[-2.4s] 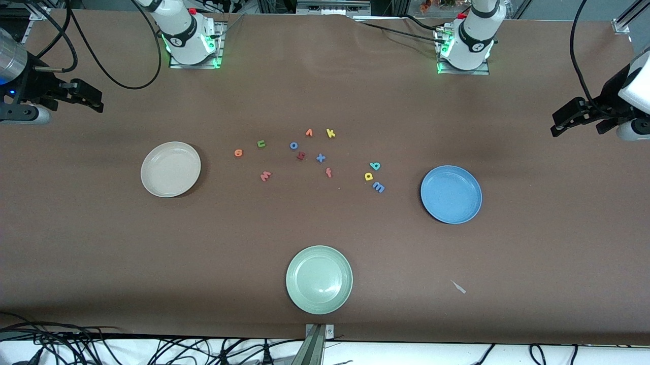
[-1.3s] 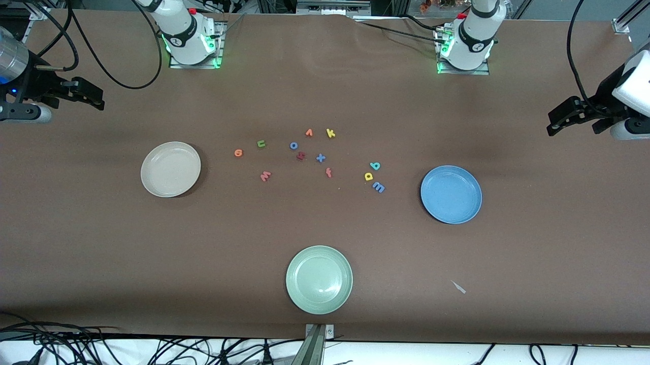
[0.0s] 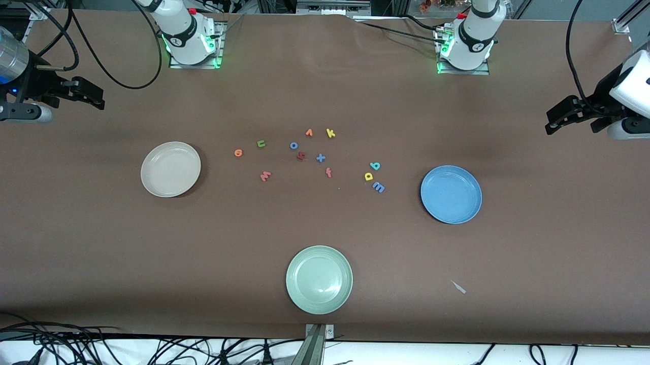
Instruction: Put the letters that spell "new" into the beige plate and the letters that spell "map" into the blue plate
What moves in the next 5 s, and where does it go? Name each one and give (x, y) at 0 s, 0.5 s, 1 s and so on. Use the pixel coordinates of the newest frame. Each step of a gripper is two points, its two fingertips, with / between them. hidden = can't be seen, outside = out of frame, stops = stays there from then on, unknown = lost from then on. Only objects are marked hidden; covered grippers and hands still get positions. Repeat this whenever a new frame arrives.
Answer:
robot's left gripper: (548, 131)/(590, 129) (547, 130)/(589, 128) (547, 128)/(589, 126) (544, 130)/(585, 128) (485, 148)/(521, 149) (429, 171)/(461, 163) (386, 179)/(410, 162) (367, 186)/(385, 169) (376, 197)/(389, 183) (375, 197)/(387, 183) (375, 192)/(380, 187)
robot's right gripper: (60, 104)/(102, 106) (61, 105)/(102, 106) (71, 108)/(111, 108) (89, 122)/(126, 121) (144, 154)/(177, 150) (189, 161)/(218, 160) (211, 154)/(238, 154) (219, 152)/(244, 154) (223, 152)/(247, 154) (229, 151)/(246, 153) (232, 152)/(244, 153)

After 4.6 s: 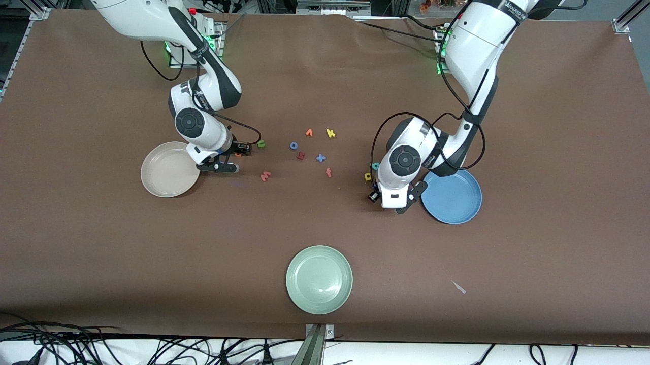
orange letter e: (239, 153) hidden hidden hidden hidden hidden hidden (186, 169) stops
robot's left gripper: (375, 196)/(386, 183) (375, 192)/(380, 187) (388, 196)/(394, 191) (442, 200)/(450, 197) (446, 197)/(458, 193) (413, 193)/(441, 189) (375, 176)/(402, 176) (360, 175)/(385, 175) (359, 176)/(375, 176) (364, 178)/(372, 177) (390, 185)/(399, 185)
robot's right gripper: (229, 151)/(246, 153) (233, 152)/(243, 153) (234, 152)/(241, 153) (202, 160)/(210, 160) (179, 164)/(187, 164) (172, 167)/(195, 167) (200, 167)/(226, 174) (236, 167)/(258, 181) (255, 167)/(274, 182) (257, 168)/(274, 182) (264, 173)/(272, 179)

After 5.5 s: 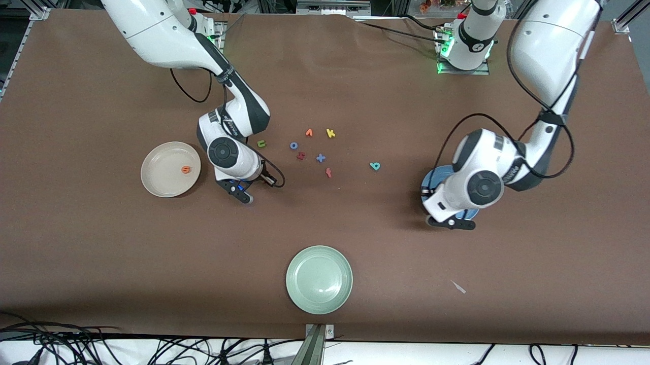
robot's left gripper: (432, 194)/(440, 195) (451, 191)/(460, 193) (431, 188)/(454, 193) (380, 172)/(406, 170) (355, 165)/(378, 156) (360, 170)/(382, 159) (362, 169)/(385, 157) (367, 170)/(384, 161) (372, 168)/(379, 164) (378, 168)/(385, 165) (421, 178)/(429, 177)
robot's right gripper: (262, 174)/(268, 178) (218, 167)/(226, 169) (183, 166)/(191, 166) (166, 166)/(177, 166) (178, 158)/(205, 160) (217, 144)/(244, 146) (238, 137)/(263, 136) (246, 140)/(271, 136) (249, 143)/(271, 138) (253, 144)/(270, 140) (255, 144)/(268, 141)

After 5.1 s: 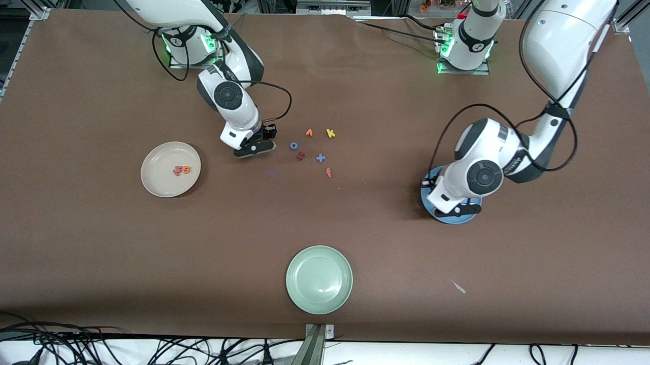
robot's left gripper: (431, 182)/(439, 181) (448, 189)/(456, 190) (443, 189)/(456, 189) (434, 191)/(464, 194) (448, 185)/(484, 190) (486, 167)/(526, 172) (527, 133)/(569, 138) (539, 131)/(580, 135) stops
robot's right gripper: (255, 144)/(267, 141) (256, 145)/(265, 143) (256, 147)/(263, 145) (212, 156)/(220, 154) (178, 162)/(186, 160) (162, 170)/(182, 165) (144, 155)/(175, 148) (124, 137)/(158, 130) (78, 121)/(119, 117) (74, 120)/(114, 116) (68, 111)/(108, 108)

